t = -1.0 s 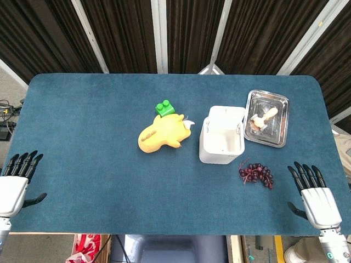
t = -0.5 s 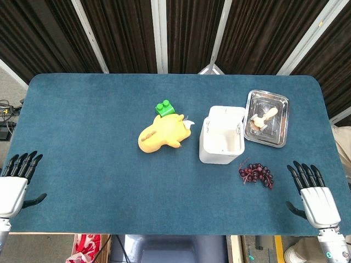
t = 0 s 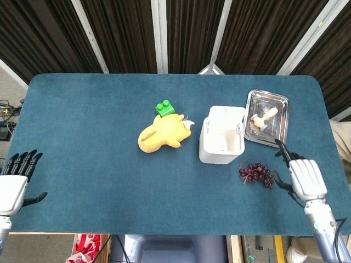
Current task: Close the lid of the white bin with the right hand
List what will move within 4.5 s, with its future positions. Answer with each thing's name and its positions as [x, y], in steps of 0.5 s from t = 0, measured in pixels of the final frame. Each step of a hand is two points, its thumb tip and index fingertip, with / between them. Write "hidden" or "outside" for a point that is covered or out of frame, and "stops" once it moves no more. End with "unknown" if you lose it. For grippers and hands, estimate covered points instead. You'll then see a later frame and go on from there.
white bin lid: [225, 117] [225, 117] [225, 117] [225, 118] [225, 122] [225, 128] [225, 134] stops
right robot hand: [275, 172]/[275, 140] [261, 140]/[253, 117] [239, 130]/[234, 105] [232, 130]/[228, 104] [229, 141]/[224, 117] [225, 153]/[219, 131] [228, 162]/[221, 143] [231, 166]/[224, 146] [233, 156]/[228, 134] [264, 175]/[267, 129]

